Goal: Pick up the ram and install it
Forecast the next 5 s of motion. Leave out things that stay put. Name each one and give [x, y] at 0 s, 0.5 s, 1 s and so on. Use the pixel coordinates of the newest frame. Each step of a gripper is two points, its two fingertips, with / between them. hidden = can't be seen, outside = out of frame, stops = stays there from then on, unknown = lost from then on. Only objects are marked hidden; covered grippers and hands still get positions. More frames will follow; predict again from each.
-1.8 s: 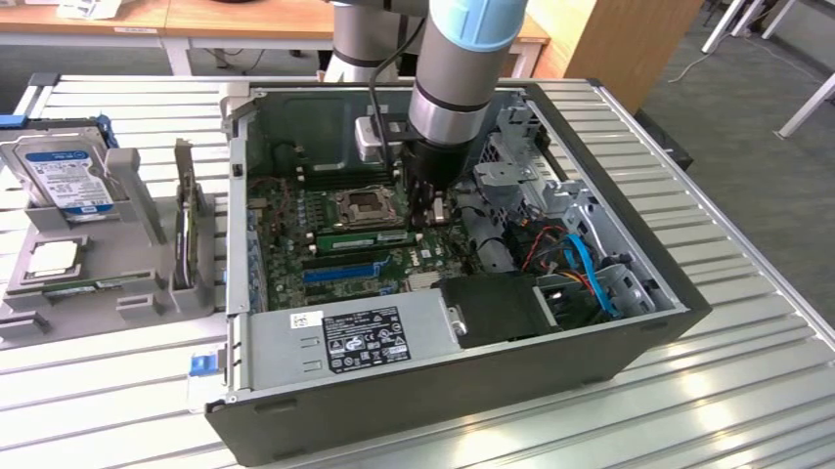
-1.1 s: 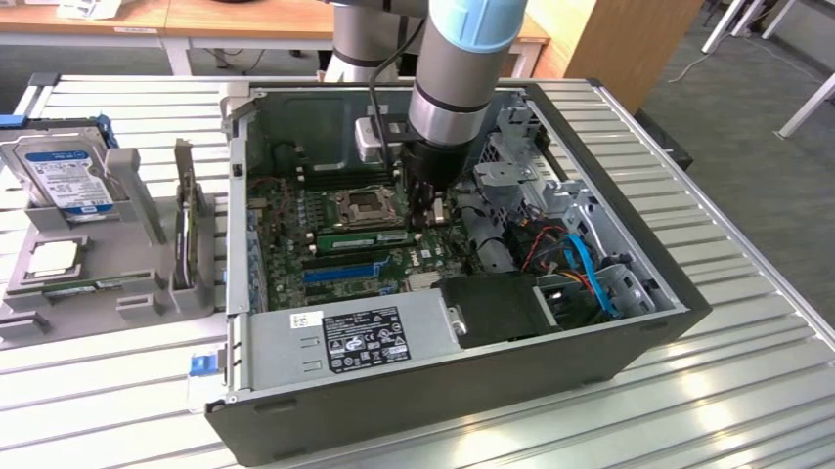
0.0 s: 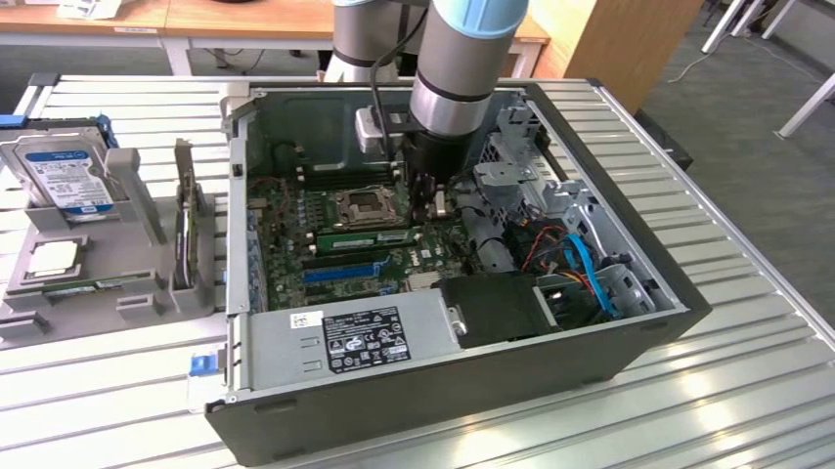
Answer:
black robot gripper: [417, 227]/[416, 223] [418, 222]/[417, 218] [419, 220]/[417, 216] [419, 220]/[417, 216] [412, 221]/[411, 217] [406, 221]/[404, 217] [397, 222]/[396, 218] [386, 223]/[385, 219] [373, 224]/[372, 220] [364, 224]/[362, 220] [360, 225]/[358, 221]

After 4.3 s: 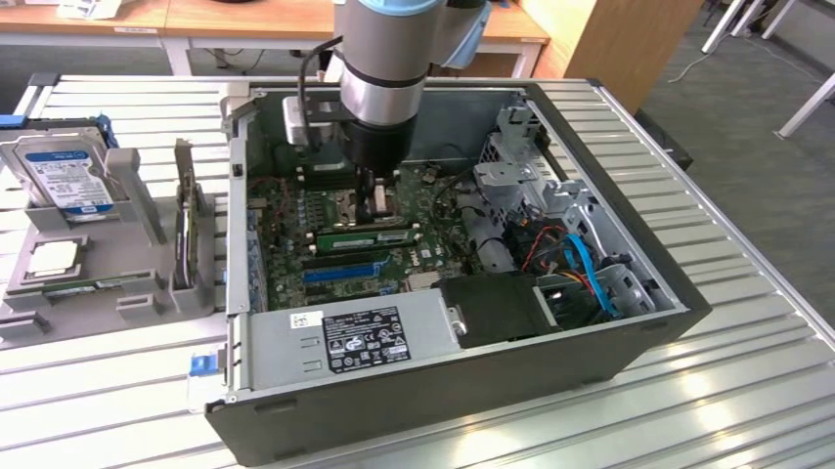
black robot gripper: [365, 224]/[364, 220] [361, 224]/[360, 220] [357, 225]/[356, 221] [353, 225]/[352, 221] [350, 225]/[348, 221] stops

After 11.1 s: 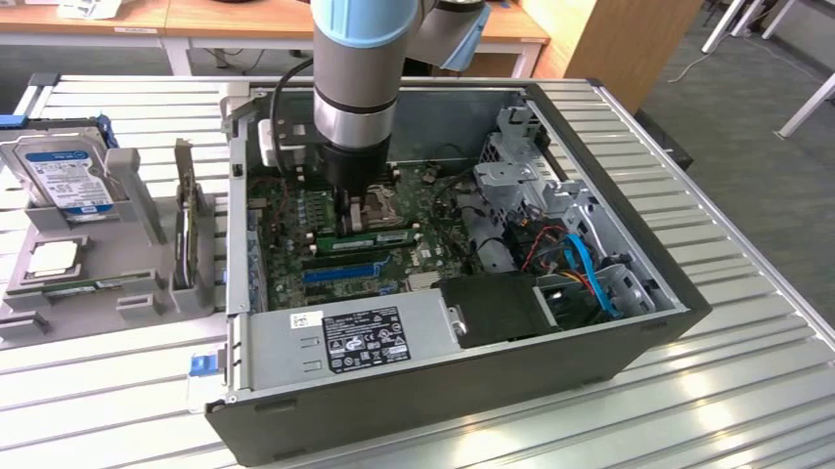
black robot gripper: [343, 238]/[342, 234] [344, 236]/[342, 232] [344, 234]/[343, 230] [344, 232]/[343, 228] [345, 224]/[344, 220] [346, 216]/[345, 212] [347, 210]/[346, 206] [347, 202]/[346, 198] [347, 193]/[346, 189] [349, 185]/[347, 181] [350, 176]/[348, 172]

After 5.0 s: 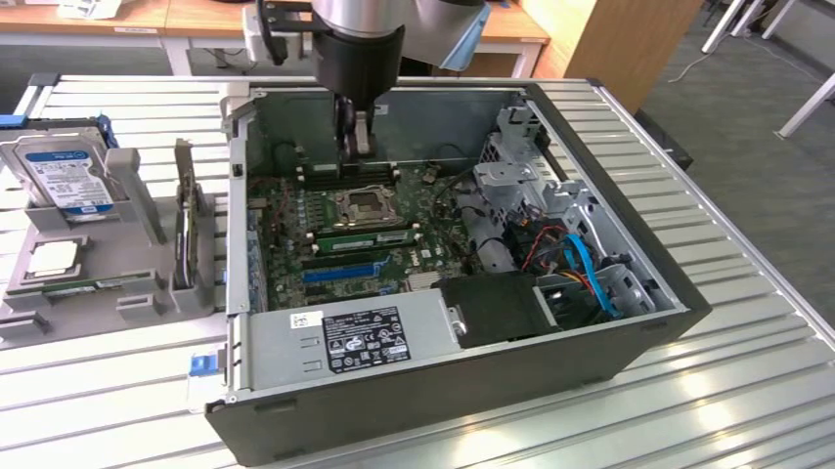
black robot gripper: [350, 176]/[348, 172] [350, 170]/[348, 166] [350, 168]/[348, 165] [356, 168]/[354, 164] [363, 168]/[362, 164] [373, 167]/[372, 163] [378, 167]/[377, 163] stops

